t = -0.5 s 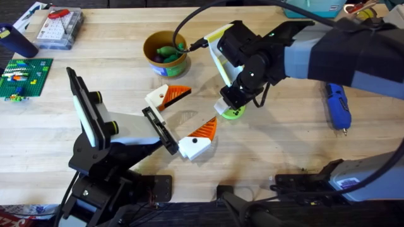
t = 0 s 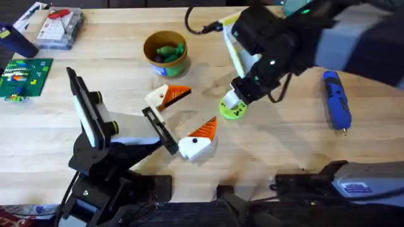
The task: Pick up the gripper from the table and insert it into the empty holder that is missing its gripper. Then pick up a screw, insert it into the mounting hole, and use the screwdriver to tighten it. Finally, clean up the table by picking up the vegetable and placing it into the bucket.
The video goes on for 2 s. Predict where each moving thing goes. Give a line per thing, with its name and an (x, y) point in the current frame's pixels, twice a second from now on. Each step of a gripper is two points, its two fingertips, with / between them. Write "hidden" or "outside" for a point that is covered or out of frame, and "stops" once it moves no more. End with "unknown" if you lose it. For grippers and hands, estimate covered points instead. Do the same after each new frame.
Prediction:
right gripper: (229, 106)/(247, 92) (235, 111)/(256, 99) (232, 117)/(252, 104) (229, 117)/(245, 106) (231, 115)/(241, 107)

